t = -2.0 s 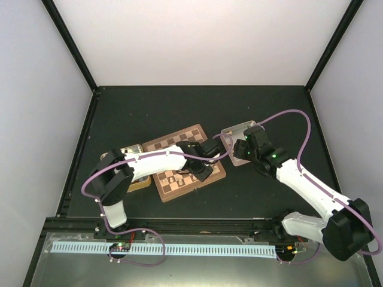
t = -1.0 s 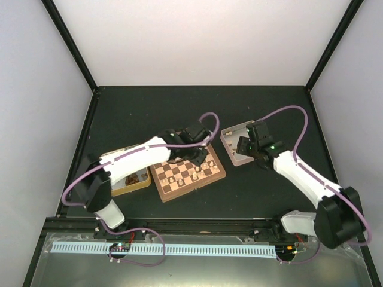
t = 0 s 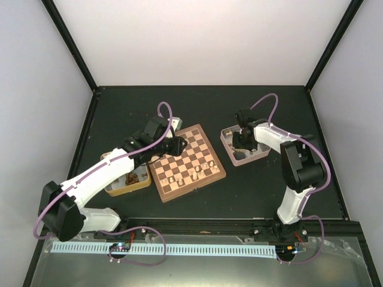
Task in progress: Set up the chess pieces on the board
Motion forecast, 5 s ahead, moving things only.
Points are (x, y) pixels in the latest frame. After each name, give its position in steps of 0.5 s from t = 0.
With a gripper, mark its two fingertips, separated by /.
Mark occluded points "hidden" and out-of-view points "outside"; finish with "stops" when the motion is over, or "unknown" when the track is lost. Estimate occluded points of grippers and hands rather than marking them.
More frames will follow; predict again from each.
tall light chess piece: (242, 149) (241, 148) hidden hidden hidden hidden hidden (215, 133) hidden hidden hidden
light chess pawn: (235, 149) hidden hidden hidden hidden hidden hidden (213, 126) hidden hidden hidden
left gripper: (186, 146)/(187, 142) (185, 146)/(187, 142) (185, 146)/(187, 142) (185, 146)/(187, 142) (185, 146)/(187, 142) (185, 146)/(187, 142) (184, 145)/(186, 141) (183, 135)/(184, 131) stops
right gripper: (235, 140)/(235, 148) (234, 139)/(235, 147) (236, 139)/(237, 147) (237, 141)/(239, 148) (236, 140)/(238, 147) (236, 139)/(238, 145) (235, 136)/(236, 142) (210, 129)/(211, 134) (184, 136)/(184, 139) (183, 137)/(183, 141) (182, 138)/(182, 142)

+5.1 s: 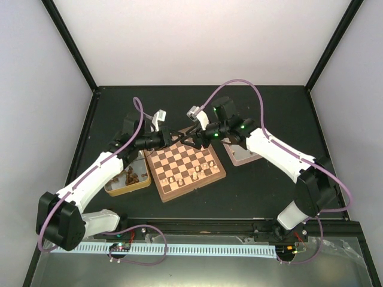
tall light chess piece: hidden (184, 138) (181, 125) (179, 122) (186, 128) (198, 140) hidden hidden hidden hidden (209, 171)
left gripper: (184, 137)/(184, 133) (179, 134)/(180, 131) (175, 124)/(174, 121) (173, 122)/(172, 118) (167, 126)/(166, 122) (158, 135)/(157, 132) (155, 137)/(154, 134) (154, 138)/(154, 135) (154, 138)/(154, 135) (156, 144)/(156, 141) (165, 158)/(166, 154)
right gripper: (181, 138)/(182, 142) (186, 132)/(187, 136) (190, 124)/(191, 134) (185, 120)/(185, 126) (188, 126)/(188, 130) (198, 138)/(198, 141) (204, 158)/(206, 161) (202, 164)/(204, 168) (199, 164)/(202, 168) (200, 159)/(203, 165) (206, 151)/(209, 160)

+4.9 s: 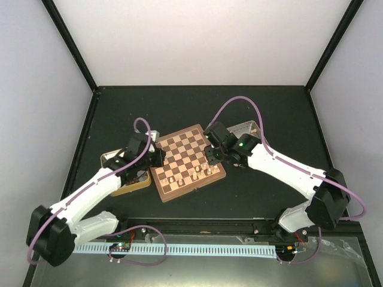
left gripper: (165, 157)/(165, 153) (169, 165)/(171, 161) (170, 165)/(171, 161) (171, 163)/(172, 160) (172, 163)/(172, 159) (174, 167)/(175, 163) (177, 175)/(179, 172) (177, 177)/(179, 173) (177, 174)/(179, 170) (177, 170)/(179, 166) (178, 167)/(179, 163)
right gripper: (205, 151)/(208, 160) (210, 151)/(213, 161) (211, 149)/(214, 160) (211, 149)/(214, 160) (211, 149)/(214, 160) (211, 149)/(214, 159) (212, 148)/(215, 158) (213, 148)/(216, 158) (215, 146)/(218, 155) (218, 145)/(221, 153) (220, 143)/(223, 151)

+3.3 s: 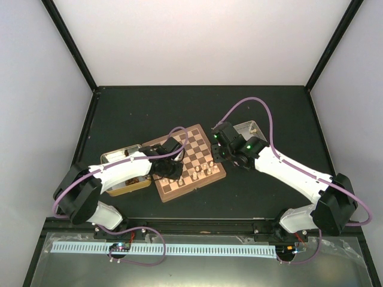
light wooden chess piece: hidden hidden hidden hidden hidden hidden hidden (231, 141) (234, 133) (220, 136) (202, 143)
left gripper: (177, 178)/(179, 175) (177, 175)/(179, 171) (177, 172)/(179, 168) (178, 168)/(179, 164) (178, 165)/(179, 161) (178, 162)/(179, 157) (179, 158)/(179, 154) (180, 155)/(181, 150) (186, 151)/(187, 146) (195, 150)/(195, 145) (200, 151)/(200, 148)
right gripper: (212, 148)/(215, 158) (214, 147)/(217, 156) (217, 145)/(220, 154) (219, 144)/(222, 152) (222, 142)/(225, 149) (225, 140)/(227, 147) (227, 139)/(230, 145) (230, 136)/(233, 142) (235, 129)/(237, 133) (221, 132)/(223, 136) (202, 140)/(204, 143)

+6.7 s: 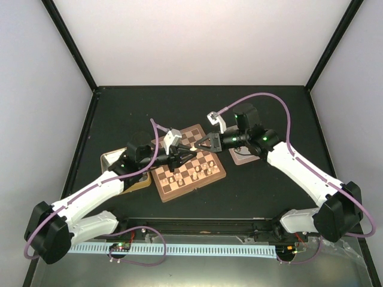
light wooden chess piece: (193, 149) (192, 151) hidden hidden hidden hidden (173, 185) stops
left gripper: (196, 155)/(194, 148) (181, 150)/(172, 142) (142, 145)/(140, 135) (130, 142)/(128, 134) (129, 143)/(127, 135) (130, 143)/(128, 135) (135, 146)/(134, 138) (156, 151)/(156, 145) (168, 145)/(170, 138) (174, 141)/(175, 135) (179, 137)/(180, 131)
right gripper: (194, 145)/(195, 148) (193, 146)/(194, 150) (178, 174)/(181, 178) (166, 189)/(170, 191) (166, 188)/(171, 191) (167, 185)/(172, 189) (182, 168)/(185, 176) (235, 138)/(235, 146) (233, 141)/(235, 148) (232, 141)/(234, 146) (222, 139)/(222, 143)

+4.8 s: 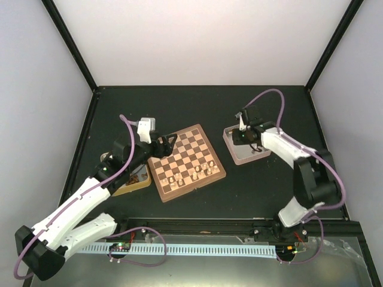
tall light chess piece: hidden (199, 140) (197, 148) (197, 148) hidden hidden hidden hidden hidden (187, 178) (187, 178)
left gripper: (176, 140)/(177, 134) (186, 130)/(188, 124) (197, 145)/(197, 141) (197, 147)/(197, 144) (188, 156)/(189, 152) (181, 165)/(184, 161) (185, 173)/(187, 169) (187, 178)/(190, 174) (189, 179)/(192, 174) (185, 169)/(188, 164) (165, 152)/(168, 145)
right gripper: (233, 137)/(234, 142) (200, 142)/(199, 145) (199, 149)/(197, 152) (198, 145)/(197, 155) (205, 142)/(206, 152) (213, 140)/(216, 151) (215, 141)/(219, 152) (214, 141)/(218, 152) (213, 142)/(217, 152) (221, 137)/(224, 147) (243, 133)/(240, 141)

